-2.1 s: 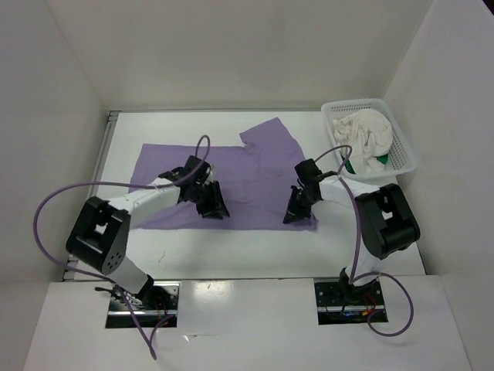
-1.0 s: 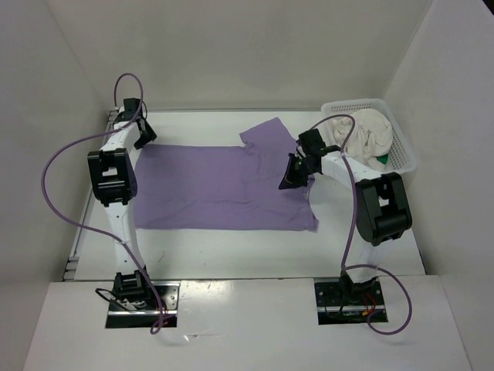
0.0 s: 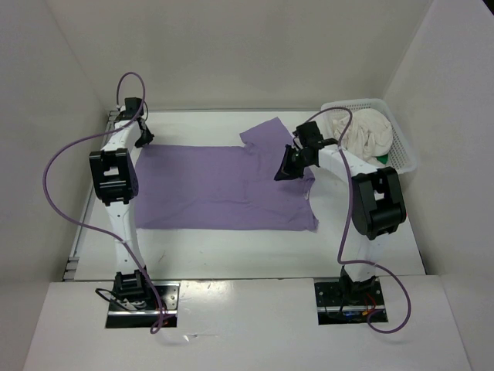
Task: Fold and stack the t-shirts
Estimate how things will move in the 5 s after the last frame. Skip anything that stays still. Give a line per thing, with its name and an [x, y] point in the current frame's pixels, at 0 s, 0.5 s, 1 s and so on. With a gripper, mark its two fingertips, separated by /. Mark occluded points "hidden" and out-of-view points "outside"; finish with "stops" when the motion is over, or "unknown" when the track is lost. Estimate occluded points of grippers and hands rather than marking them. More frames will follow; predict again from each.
purple t-shirt: [227, 182] [227, 182] [227, 182] [227, 182] [227, 182] [227, 182] [227, 182] [223, 188] [220, 197] [220, 200] [220, 202]
robot's left gripper: [142, 146]/[146, 144] [144, 144]/[144, 144] [147, 150]/[147, 150] [148, 150]/[148, 150] [149, 150]/[149, 150] [149, 149]/[149, 149] [145, 146]/[145, 146] [141, 155]/[141, 155] [128, 167]/[128, 167] [125, 176]/[125, 176] [121, 178]/[125, 171]
robot's right gripper: [275, 179]/[275, 179] [268, 158]/[269, 159] [271, 105]/[278, 108] [278, 119]/[288, 123] [273, 118]/[278, 121] [274, 120]/[274, 120] [281, 105]/[281, 105] [290, 144]/[290, 144] [300, 178]/[300, 178] [312, 204]/[312, 204] [309, 199]/[309, 199]

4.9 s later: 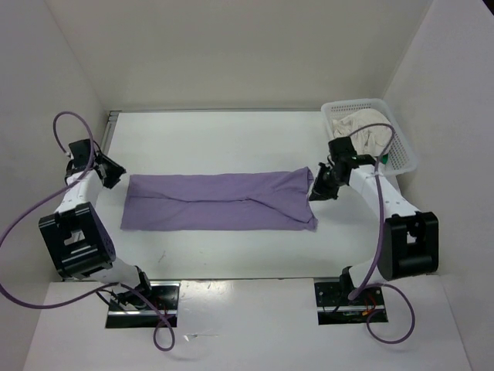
robot's left gripper: [121, 178]/[125, 171] [149, 179]/[155, 175] [144, 183]/[151, 177] [143, 182]/[151, 176] [137, 182]/[142, 177] [147, 175]/[147, 175] [145, 196]/[145, 196] [138, 197]/[138, 197] [172, 182]/[172, 182] [191, 187]/[191, 187] [187, 185]/[187, 185]
robot's right gripper: [309, 199]/[309, 199] [272, 182]/[278, 184] [266, 187]/[274, 188] [270, 192]/[270, 192] [259, 217]/[263, 217] [253, 204]/[253, 204] [256, 189]/[256, 189] [276, 194]/[276, 194] [282, 218]/[282, 218] [277, 231]/[277, 231] [288, 197]/[288, 197]

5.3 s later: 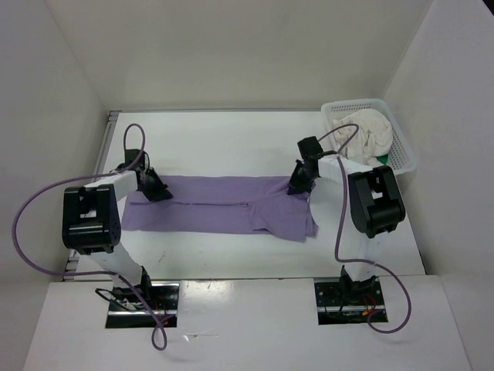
purple t-shirt: [222, 206] [217, 191] [211, 179] [211, 179] [210, 179] [211, 174] [211, 172] [211, 172] [222, 177] [237, 185] [245, 189]
robot's left gripper: [171, 196]/[171, 196] [165, 195]/[166, 194] [177, 184]/[178, 184] [175, 180]/[177, 179] [177, 179]/[179, 178] [177, 179]/[179, 177] [174, 179]/[177, 177] [174, 179]/[178, 177] [184, 178]/[191, 176] [209, 167]/[218, 165] [230, 152]/[233, 152]
robot's right gripper: [289, 192]/[289, 192] [266, 137]/[266, 137] [255, 113]/[255, 113] [230, 188]/[236, 190] [274, 167]/[274, 167] [272, 152]/[272, 152] [232, 199]/[241, 202] [209, 203]/[211, 205] [247, 210]/[247, 210] [272, 205]/[277, 207] [273, 203]/[277, 205]

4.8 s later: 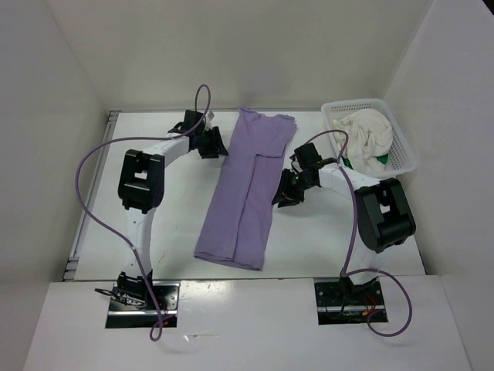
purple t-shirt: [245, 189] [245, 189] [228, 184] [228, 184] [228, 184] [229, 181] [231, 172] [233, 168] [233, 165] [232, 161] [232, 160]
robot's left gripper: [220, 157]/[228, 155] [229, 152]/[229, 152] [193, 168]/[210, 158] [190, 225]/[194, 222] [189, 255]/[199, 246] [200, 254]/[200, 254] [209, 227]/[209, 227] [202, 174]/[202, 174] [205, 165]/[205, 165] [195, 155]/[200, 150] [229, 195]/[233, 193]
robot's right gripper: [273, 203]/[277, 205] [274, 201]/[279, 203] [272, 205]/[276, 207] [256, 240]/[263, 242] [253, 248]/[260, 250] [256, 254]/[256, 254] [262, 232]/[262, 232] [263, 167]/[263, 167] [259, 155]/[259, 155] [261, 164]/[267, 166] [260, 182]/[260, 182]

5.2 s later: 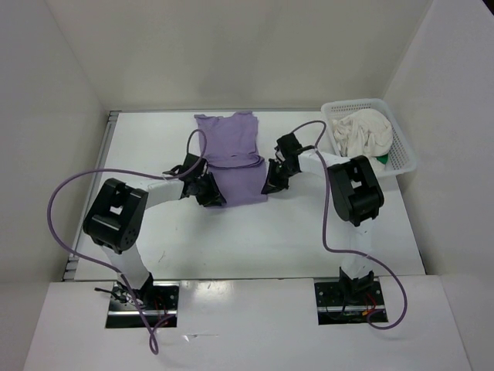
purple t-shirt: [232, 160] [237, 170] [238, 172] [238, 172] [238, 172] [238, 172] [238, 172] [238, 172] [237, 172] [237, 180] [236, 183]
robot's left gripper: [221, 204]/[225, 202] [209, 220]/[214, 217] [216, 204]/[220, 202] [212, 217]/[217, 215] [208, 215]/[215, 212] [199, 217]/[210, 212] [198, 221]/[210, 216] [203, 217]/[209, 214] [205, 217]/[207, 215] [206, 219]/[206, 219] [199, 209]/[199, 209]
robot's right gripper: [263, 194]/[263, 194] [265, 211]/[265, 211] [232, 186]/[232, 186] [234, 180]/[234, 180] [235, 156]/[235, 156] [234, 176]/[234, 176] [238, 167]/[238, 167] [258, 195]/[268, 199] [260, 216]/[267, 219] [264, 219]/[264, 219] [267, 214]/[267, 214]

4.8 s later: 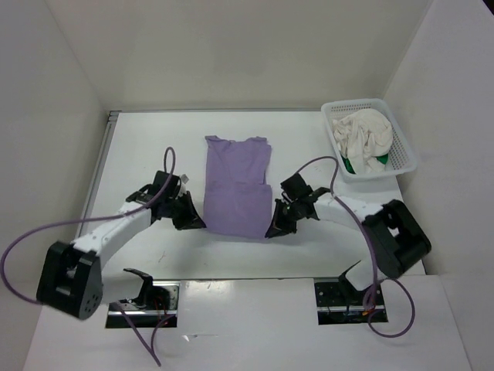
purple t-shirt: [238, 188] [233, 178] [234, 166] [235, 162] [232, 164] [231, 177] [231, 183] [230, 180] [232, 180] [212, 171] [156, 149]
robot's left gripper: [204, 225]/[204, 225] [198, 175]/[198, 175] [202, 144]/[202, 143] [194, 136]/[198, 133] [213, 180]/[216, 178] [205, 200]/[209, 197] [209, 164]/[213, 161] [195, 159]/[204, 153] [193, 179]/[204, 170] [217, 174]/[217, 173] [136, 146]/[139, 141]
robot's right gripper: [267, 235]/[267, 235] [261, 166]/[261, 166] [258, 143]/[258, 143] [263, 139]/[267, 141] [252, 173]/[252, 173] [257, 193]/[257, 193] [242, 156]/[242, 156] [245, 162]/[245, 162] [247, 150]/[255, 154] [262, 171]/[270, 175] [268, 174]/[276, 178]

